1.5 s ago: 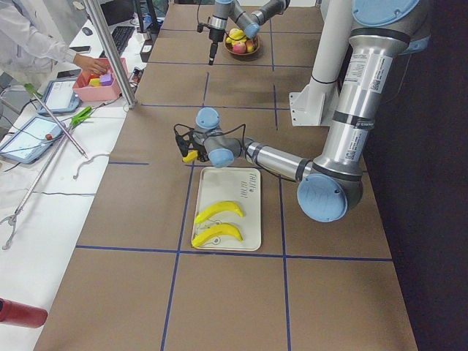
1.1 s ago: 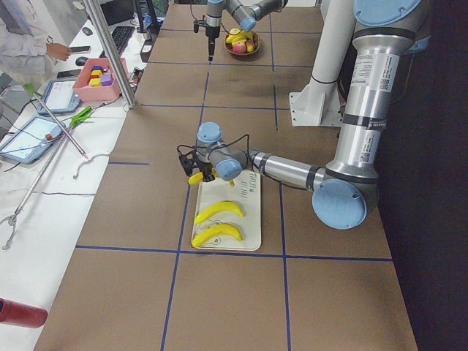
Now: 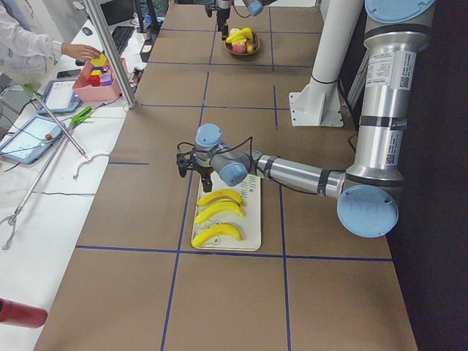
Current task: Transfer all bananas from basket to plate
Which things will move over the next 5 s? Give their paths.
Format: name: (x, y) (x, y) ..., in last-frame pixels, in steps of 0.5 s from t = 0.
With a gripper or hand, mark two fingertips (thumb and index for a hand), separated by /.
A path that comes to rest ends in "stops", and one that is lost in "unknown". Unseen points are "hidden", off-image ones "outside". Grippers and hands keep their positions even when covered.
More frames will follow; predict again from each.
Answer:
bright yellow banana: (238, 35) (238, 35) (238, 35) (238, 35) (238, 35) (238, 35) (238, 35) (237, 31) (232, 22) (227, 32) (222, 46)
yellow toy block: (99, 60) (100, 62) (102, 65) (103, 66) (103, 66) (102, 67) (98, 73) (96, 74) (96, 74) hidden hidden
person's hand: (92, 58)/(101, 54) (94, 59)/(103, 56) (97, 60)/(105, 58) (98, 61)/(106, 59) (98, 61)/(107, 60) (97, 64)/(105, 62) (93, 72)/(100, 72) (101, 69)/(108, 70) (102, 69)/(109, 70) (99, 72)/(107, 71) (96, 74)/(104, 73)
robot's left gripper: (205, 190)/(201, 171) (201, 182)/(198, 163) (200, 180)/(197, 161) (200, 180)/(197, 161) (200, 180)/(197, 161) (200, 180)/(197, 161) (200, 180)/(197, 161) (200, 180)/(197, 161) (199, 177)/(196, 158) (194, 159)/(191, 140) (192, 131)/(189, 112)
robot's right gripper: (223, 39)/(219, 31) (235, 30)/(230, 23) (240, 30)/(236, 23) (242, 32)/(238, 25) (245, 36)/(241, 30) (246, 36)/(242, 30) (245, 36)/(243, 32) (244, 32)/(242, 29) (239, 22)/(237, 18) (229, 25)/(227, 22) (223, 38)/(222, 35)

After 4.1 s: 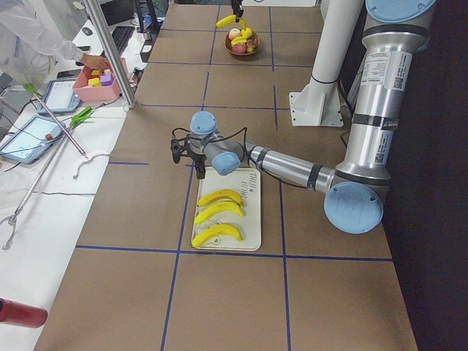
bright yellow banana: (231, 20) (226, 34) (222, 49) (218, 61) (216, 69) (214, 77) (213, 82) (213, 82) (213, 84) (210, 99) (211, 120)
person's hand: (102, 69)/(109, 69) (99, 72)/(106, 72) (96, 75)/(103, 74) (94, 76)/(101, 74) (96, 71)/(103, 69) (98, 65)/(105, 63) (97, 66)/(104, 65) (93, 72)/(101, 71) (98, 61)/(105, 61) (100, 67)/(107, 67) (101, 69)/(107, 69)
robot's left gripper: (199, 176)/(196, 157) (192, 155)/(189, 136) (193, 127)/(190, 109) (196, 107)/(193, 89) (199, 92)/(196, 74) (202, 89)/(198, 71) (204, 88)/(201, 70) (204, 86)/(202, 74) (202, 84)/(201, 78) (200, 93)/(198, 86) (196, 128)/(193, 122)
robot's right gripper: (237, 21)/(235, 18) (228, 26)/(226, 24) (222, 41)/(222, 39) (217, 65)/(217, 64) (214, 79)/(214, 78) (217, 84)/(216, 83) (217, 83)/(217, 82) (217, 83)/(217, 82) (218, 82)/(218, 81) (218, 71)/(217, 70) (212, 60)/(213, 58)

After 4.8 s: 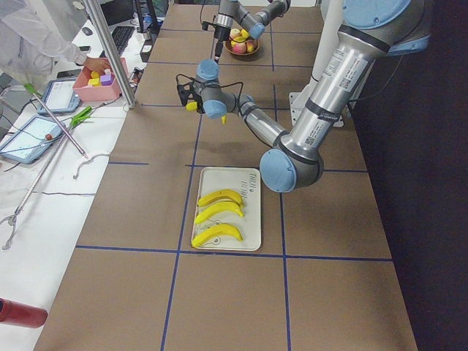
bright yellow banana: (209, 108) (214, 136) (218, 164) (221, 181) (222, 184) (222, 184) (222, 184) hidden hidden hidden hidden
person's hand: (101, 71)/(107, 71) (101, 65)/(107, 66) (101, 60)/(107, 61) (101, 57)/(107, 58) (101, 57)/(108, 59) (101, 60)/(108, 62) (100, 64)/(108, 64) (98, 62)/(106, 61) (91, 60)/(99, 58) (80, 64)/(87, 63) (68, 68)/(74, 67)
robot's left gripper: (198, 110)/(196, 104) (195, 149)/(192, 143) (207, 180)/(203, 175) (212, 188)/(206, 179) (208, 193)/(202, 177) (189, 212)/(192, 193) (183, 230)/(191, 207) (198, 240)/(204, 215) (200, 244)/(207, 219) stops
robot's right gripper: (215, 65)/(215, 63) (210, 55)/(211, 51) (210, 49)/(210, 42) (210, 46)/(209, 39) (210, 40)/(208, 32) (212, 23)/(209, 15) (219, 9)/(215, 3) (228, 4)/outside (228, 1)/outside stops

